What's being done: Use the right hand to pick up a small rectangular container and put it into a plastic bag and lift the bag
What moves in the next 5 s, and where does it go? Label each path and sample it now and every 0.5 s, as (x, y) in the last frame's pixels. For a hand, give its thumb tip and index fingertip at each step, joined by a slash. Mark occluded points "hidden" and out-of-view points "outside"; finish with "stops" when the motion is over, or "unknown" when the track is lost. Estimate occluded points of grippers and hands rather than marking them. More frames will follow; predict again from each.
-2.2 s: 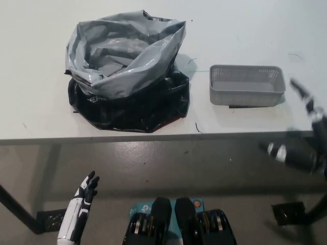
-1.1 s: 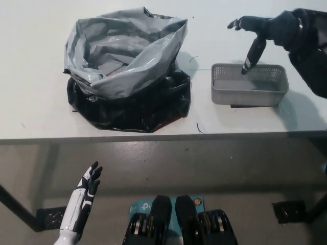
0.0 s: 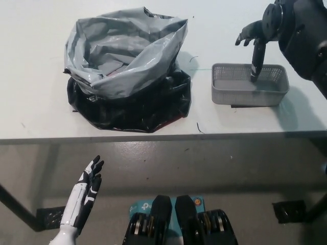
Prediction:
small gray rectangular basket: (250, 85) (250, 85) (250, 85) (250, 85) (250, 90) (240, 86) (243, 65) (266, 18) hidden (117, 2) (117, 14)
left robot hand: (100, 176)/(99, 156) (102, 178)/(98, 155) (105, 173)/(99, 149) (106, 171)/(100, 147) (108, 168)/(100, 143) (110, 167)/(101, 142) (113, 170)/(102, 145) (114, 175)/(103, 149) (116, 177)/(104, 151) (117, 179)/(105, 153) (121, 178)/(110, 150)
right robot hand: (253, 81)/(236, 45) (243, 91)/(229, 54) (246, 93)/(232, 56) (255, 100)/(242, 65) (253, 106)/(242, 71) (237, 101)/(237, 66) (234, 79)/(244, 43) (262, 22)/(272, 11) outside (98, 9)/(110, 0) (108, 27)/(114, 0)

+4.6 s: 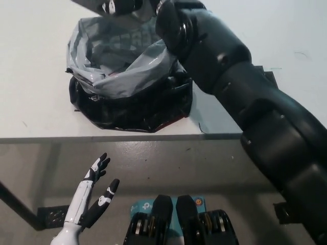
small gray rectangular basket: (117, 2) (117, 17) (122, 39) (134, 75) (135, 75) (135, 75) (135, 75) (132, 76) (134, 75) stops
left robot hand: (118, 180)/(106, 153) (122, 177)/(111, 150) (125, 175)/(114, 147) (127, 172)/(117, 144) (127, 168)/(117, 140) (127, 165)/(118, 137) (128, 166)/(118, 138) (127, 173)/(116, 145) stops
right robot hand: (98, 9)/(110, 0) (111, 31)/(115, 0) (123, 55)/(124, 12) (137, 78)/(132, 34) outside outside (135, 34)/(134, 0) (184, 39)/(179, 0) (172, 51)/(162, 2) (171, 54)/(163, 2) (167, 24)/(170, 0)

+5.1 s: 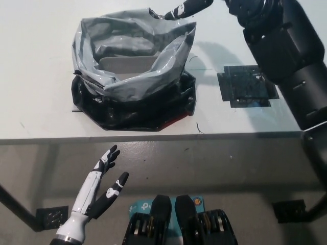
small gray rectangular basket: (135, 75) (135, 75) (135, 75) (135, 75) (135, 75) (140, 77) (141, 76) (143, 71) (145, 44) (134, 21) hidden
black and gray plastic bag: (134, 70) (134, 70) (134, 71) (134, 71) (133, 71) (139, 73) (141, 72) (140, 64) (139, 38) (129, 14) (112, 3)
left robot hand: (127, 173)/(116, 145) (127, 173)/(117, 145) (128, 174)/(118, 145) (132, 174)/(121, 145) (133, 173)/(122, 143) (134, 171)/(122, 141) (136, 168)/(123, 138) (136, 168)/(124, 138) (136, 169)/(124, 139) (136, 169)/(124, 139) (139, 163)/(127, 133)
right robot hand: (165, 17)/(171, 0) (174, 32)/(197, 0) (181, 38)/(206, 0) (167, 41)/(192, 11) (155, 50)/(182, 27) (179, 44)/(193, 24) (184, 36)/(195, 24) (177, 8)/(188, 5) outside outside outside

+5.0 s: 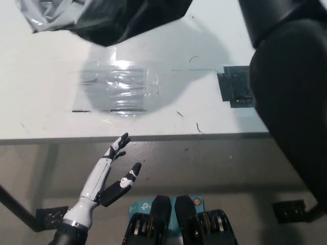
small gray rectangular basket: hidden (139, 53) (149, 62) (152, 69) hidden hidden hidden hidden hidden hidden hidden
black and gray plastic bag: (112, 3) (133, 37) (146, 46) (154, 51) (155, 51) (157, 51) stops
left robot hand: (139, 163)/(127, 133) (144, 152)/(131, 120) (146, 146)/(134, 115) (146, 146)/(135, 114) (147, 146)/(135, 115) (146, 148)/(135, 118) (136, 144)/(134, 119) (138, 136)/(133, 111) (138, 140)/(130, 114) (132, 161)/(121, 132) (130, 174)/(118, 145)
right robot hand: outside outside outside (183, 0)/(197, 0) outside outside (218, 79)/(235, 27) (215, 136)/(235, 80) (221, 179)/(246, 124) (238, 194)/(264, 145) (240, 185)/(264, 142)

